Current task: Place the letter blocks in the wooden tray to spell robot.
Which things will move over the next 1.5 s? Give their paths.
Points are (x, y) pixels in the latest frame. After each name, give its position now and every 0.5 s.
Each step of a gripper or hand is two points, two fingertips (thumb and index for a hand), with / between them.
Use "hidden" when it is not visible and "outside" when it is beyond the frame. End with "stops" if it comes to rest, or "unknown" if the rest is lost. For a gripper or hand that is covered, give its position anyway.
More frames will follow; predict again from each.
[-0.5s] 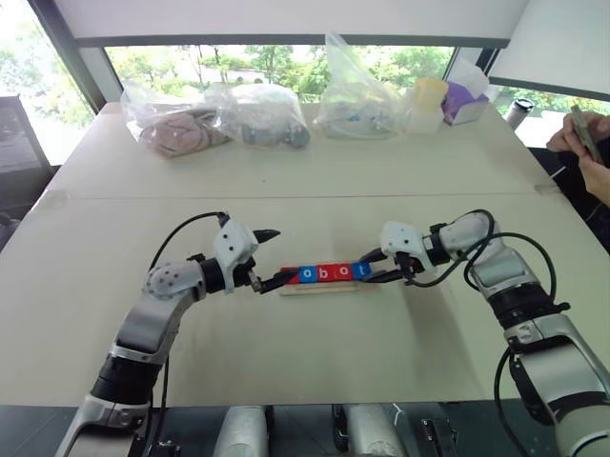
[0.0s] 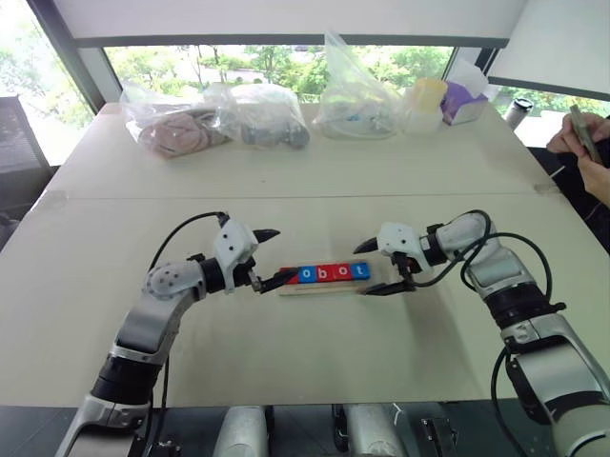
left gripper: (280, 232)/(298, 272) (281, 232)/(298, 272) (281, 233)/(299, 272) (268, 240)/(289, 277)
right gripper: (353, 252)/(357, 292) (359, 245)/(363, 284) (360, 239)/(360, 277) (376, 242)/(371, 284)
hand on the right: (592, 138)/(580, 117) (591, 136)/(579, 117) (589, 126)/(579, 114) (598, 131)/(584, 122)

